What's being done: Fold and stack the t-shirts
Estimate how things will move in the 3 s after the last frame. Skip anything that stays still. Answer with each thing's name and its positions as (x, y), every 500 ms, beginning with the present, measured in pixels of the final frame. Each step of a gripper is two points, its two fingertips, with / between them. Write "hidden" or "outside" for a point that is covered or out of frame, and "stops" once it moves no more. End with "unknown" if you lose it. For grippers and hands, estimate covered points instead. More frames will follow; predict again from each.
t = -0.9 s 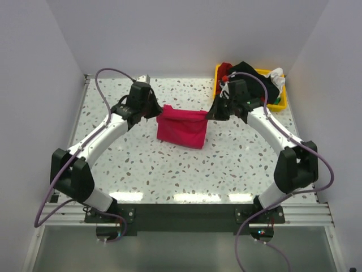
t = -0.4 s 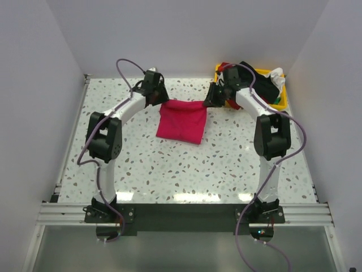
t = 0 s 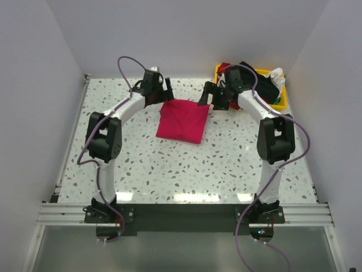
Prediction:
folded crimson t-shirt: (183, 121) (183, 121) (181, 120) (148, 111) (121, 102) (113, 99) (113, 99)
robot's left gripper: (157, 101)/(173, 97) (156, 113)/(171, 113) (170, 114)/(170, 115) (134, 105)/(134, 105) (100, 95)/(100, 95) (86, 86)/(103, 87) (93, 90)/(113, 84)
robot's right gripper: (199, 105)/(213, 108) (207, 122)/(222, 124) (217, 128)/(235, 131) (222, 128)/(241, 130) (222, 130)/(241, 132) (222, 131)/(241, 133) (226, 127)/(245, 129)

